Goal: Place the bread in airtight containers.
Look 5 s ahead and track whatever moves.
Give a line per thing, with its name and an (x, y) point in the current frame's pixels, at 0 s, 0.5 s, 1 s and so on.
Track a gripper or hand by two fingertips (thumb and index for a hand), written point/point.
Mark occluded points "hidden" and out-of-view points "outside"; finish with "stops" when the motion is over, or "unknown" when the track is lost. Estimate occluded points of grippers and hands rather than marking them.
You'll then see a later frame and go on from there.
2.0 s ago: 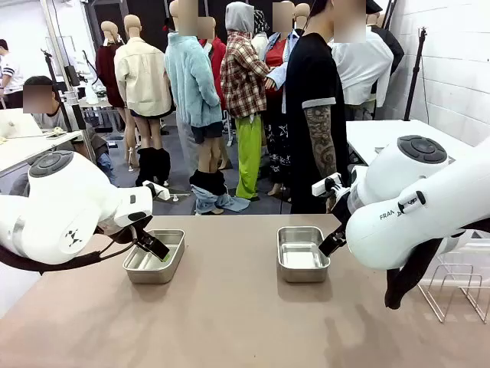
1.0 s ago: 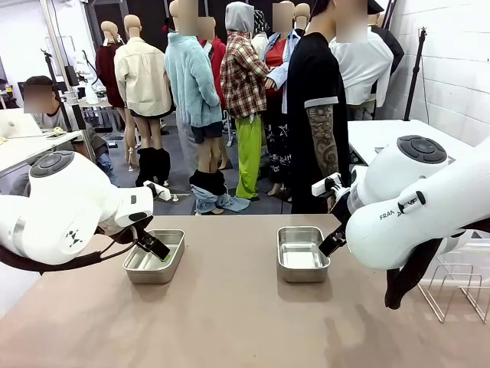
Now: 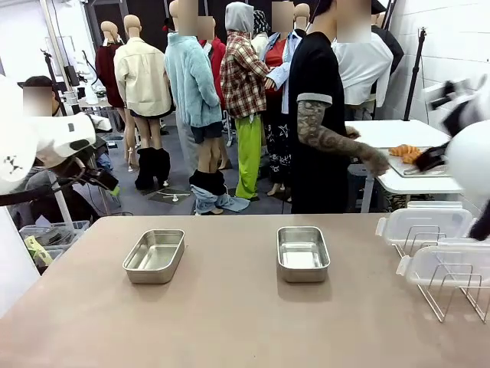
metal baking tray: (426, 162) (426, 162) (402, 157) (360, 158) (297, 170) (245, 183) (230, 188) (227, 189) (228, 188) (233, 185) (237, 184)
metal tongs: (429, 167) (429, 167) (400, 159) (341, 157) (263, 166) (210, 179) (194, 183) (192, 183) (194, 181) (199, 178) (204, 176)
croissant: (416, 158) (416, 158) (392, 150) (354, 151) (295, 164) (245, 178) (232, 183) (229, 184) (230, 183) (234, 181) (239, 179)
croissant: (404, 150) (404, 150) (393, 144) (366, 145) (318, 160) (274, 176) (261, 180) (259, 181) (260, 179) (264, 178) (269, 176)
hand on the left: (388, 165)/(384, 175) (433, 166)/(433, 178) (393, 158)/(393, 170) (330, 152)/(324, 167) (248, 159)/(239, 173) (197, 169)/(187, 182) (183, 172)/(173, 185) (181, 172)/(170, 186) (182, 171)/(172, 185) (187, 169)/(177, 182) (192, 167)/(182, 179)
hand on the right: (358, 133)/(360, 138) (403, 136)/(400, 145) (399, 128)/(396, 139) (384, 127)/(383, 140) (344, 140)/(348, 157) (303, 157)/(310, 175) (290, 162)/(297, 181) (288, 163)/(296, 182) (289, 162)/(297, 181) (293, 160)/(300, 179) (297, 159)/(305, 178)
robot's left gripper: (114, 191)/(87, 182) (85, 193)/(56, 186) (86, 193)/(57, 186) (86, 193)/(57, 186) (86, 193)/(57, 186) (86, 193)/(57, 186) (86, 193)/(57, 186) (86, 193)/(57, 186) (86, 193)/(57, 186) (89, 193)/(60, 185) (121, 187)/(92, 180)
robot's right gripper: (467, 157)/(427, 170) outside outside outside outside outside outside outside outside outside outside/(451, 124)

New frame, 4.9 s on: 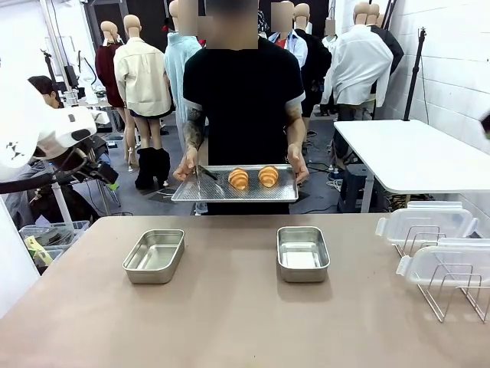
metal baking tray: (237, 184) (241, 184) stops
croissant: (268, 176) (273, 176) stops
hand on the left: (191, 167)/(181, 179) (196, 167)/(187, 179) stops
robot's left gripper: (116, 187)/(87, 179) (131, 200)/(100, 197) (143, 215)/(113, 217) (144, 215)/(114, 218) (150, 239)/(120, 241) (153, 250)/(124, 252) (149, 255)/(120, 257) (145, 257)/(127, 258) (139, 257)/(134, 258) stops
robot's right gripper: outside/(480, 132) (386, 146)/(355, 158) (369, 175)/(339, 184) (366, 177)/(336, 185) (337, 217)/(307, 220) (339, 241)/(309, 241) (336, 244)/(308, 244) (328, 246)/(313, 246) (321, 246)/(320, 246) stops

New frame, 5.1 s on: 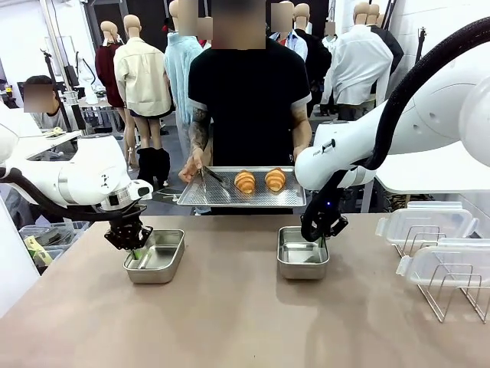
stainless steel container: (155, 256) (155, 256) (162, 245) (162, 241) stops
stainless steel container: (302, 253) (302, 253) (305, 244) stops
metal baking tray: (243, 187) (243, 188) (242, 187) (240, 184) (238, 181) (238, 184) (238, 186) (241, 187) (250, 188) (256, 188) (257, 188)
metal tongs: (210, 178) (210, 179) (209, 178) (204, 172) (201, 167) (209, 164) (216, 161) (232, 167) (260, 189) (266, 192) (239, 165)
croissant: (245, 182) (245, 183) (244, 182) (242, 178) (239, 175) (234, 174) (229, 174) (240, 186) (276, 215) (298, 235) (299, 241)
hand on the left: (200, 167)/(188, 181) (200, 168)/(188, 182) (201, 168)/(189, 181) (204, 166)/(190, 175) (209, 164)/(193, 170) (214, 158)/(199, 165) (219, 152)/(206, 160) (232, 154)/(219, 164) (256, 171)/(241, 182) (261, 173)/(245, 186) (237, 155)/(220, 167)
hand on the right: (301, 162)/(309, 182) (301, 163)/(309, 182) (300, 164)/(307, 183) (297, 171)/(304, 183) (295, 177)/(302, 183) (295, 178)/(301, 183) (294, 180)/(300, 184) (295, 178)/(302, 183) (301, 174)/(307, 178) (305, 171)/(311, 175) (306, 171)/(312, 175)
robot's left gripper: (139, 258)/(137, 258) (139, 258)/(137, 258) (144, 242)/(142, 242) (143, 235)/(142, 235) stops
robot's right gripper: (322, 246)/(321, 246) (322, 247)/(321, 246) (327, 235)/(326, 235) stops

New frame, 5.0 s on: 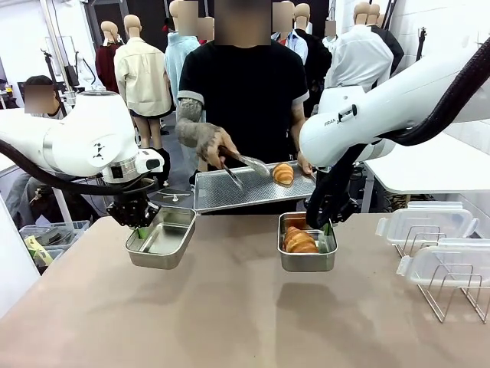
stainless steel container: (306, 242) (306, 242) (306, 242) (307, 243) (308, 249) (309, 262) (305, 264) stops
metal baking tray: (257, 188) (246, 184) (236, 181) (234, 181) (237, 179) (240, 178) (241, 177) (242, 177) (240, 176) stops
metal tongs: (239, 165) (212, 162) (207, 171) (206, 172) (208, 170) stops
croissant: (299, 241) (299, 241) (299, 241) (300, 243) (301, 249) (302, 262) (299, 264) stops
croissant: (283, 174) (275, 173) (266, 171) (264, 173) (267, 171) stops
hand on the left: (237, 155)/(220, 167) (212, 156)/(197, 168) (207, 165)/(193, 174) (206, 165)/(192, 174) (209, 163)/(194, 172) (213, 161)/(198, 170) stops
hand on the right: (306, 171)/(312, 175) (300, 173)/(306, 177) (290, 171)/(297, 177) (288, 172)/(295, 178) (291, 171)/(298, 176) stops
robot's right gripper: (328, 234)/(327, 234) (328, 234)/(327, 234) (328, 234)/(327, 234) (328, 234)/(327, 234) (329, 235)/(327, 235) (329, 256)/(328, 256) (324, 257)/(322, 257) (329, 249)/(316, 249) (340, 241)/(310, 242) (356, 218)/(321, 220) (427, 194)/(385, 200)

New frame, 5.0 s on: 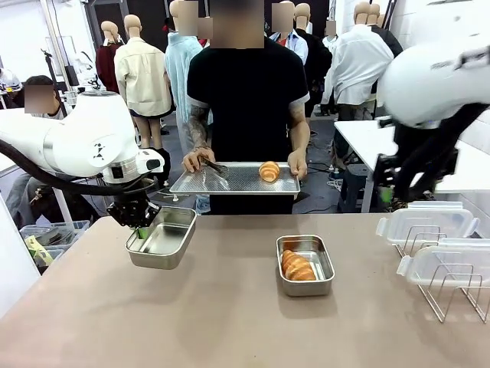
metal baking tray: (237, 178) (235, 179) (233, 180) (227, 182) (224, 187) (234, 183) (241, 182) (247, 185) (244, 182) (237, 180) (229, 181)
metal tongs: (209, 168) (207, 167) (207, 160) (232, 148) (247, 163) (203, 155) (179, 171) (171, 197) (185, 175) (201, 171) (197, 174)
croissant: (269, 172) (267, 172) (266, 173) (260, 174) (256, 178) (206, 169) (179, 192) (168, 236) (166, 238) stops
hand on the left: (214, 160)/(198, 169) (213, 159)/(197, 168) (212, 156)/(196, 161) (232, 141)/(219, 150) (243, 152)/(231, 160) (207, 145)/(191, 151) (188, 160)/(168, 165) (182, 184)/(160, 188) (191, 165)/(176, 171) (202, 164)/(191, 173) (202, 167)/(187, 176)
hand on the right: (294, 173)/(301, 178) (293, 174)/(300, 179) (292, 175)/(299, 180) (286, 176)/(292, 182) (281, 179)/(288, 184) (291, 174)/(298, 179) (298, 172)/(304, 177) (302, 172)/(309, 176) (300, 171)/(307, 175) (294, 170)/(301, 176) (286, 172)/(292, 178)
robot's right gripper: (427, 194)/(385, 200) outside/(448, 203) (487, 194)/(444, 203) stops

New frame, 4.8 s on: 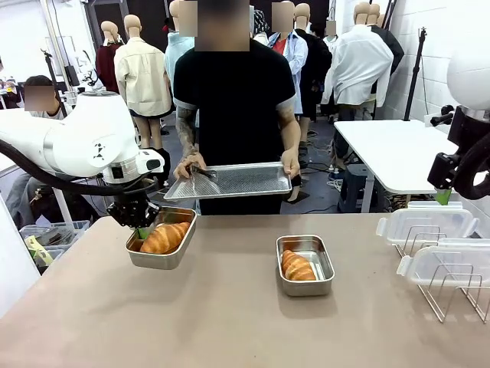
stainless steel container: (162, 238) (162, 238) (156, 239) (147, 243) (138, 246) (132, 250) (130, 256) stops
metal baking tray: (230, 181) (227, 181) (228, 181) (233, 180) (238, 179) stops
metal tongs: (198, 174) (196, 173) (198, 173) (203, 172) (209, 171) stops
croissant: (165, 238) (165, 238) (159, 240) (150, 244) (141, 247) (135, 251) (133, 256) stops
hand on the left: (203, 167)/(188, 176) (201, 167)/(186, 176) (203, 166)/(187, 175) (207, 164)/(192, 174) (212, 163)/(196, 172) stops
hand on the right: (287, 171)/(293, 177) (284, 174)/(290, 180) (286, 175)/(292, 180) (291, 174)/(298, 179) (297, 173)/(303, 178) (299, 173)/(305, 179) stops
robot's left gripper: (144, 237)/(142, 236) (144, 237)/(142, 236) (144, 237)/(142, 236) (134, 239)/(132, 239) (118, 246)/(117, 246) (116, 250)/(114, 250) (114, 256)/(111, 257) (119, 241)/(102, 241) (91, 218)/(60, 216) (70, 214)/(40, 213) (71, 213)/(41, 213)

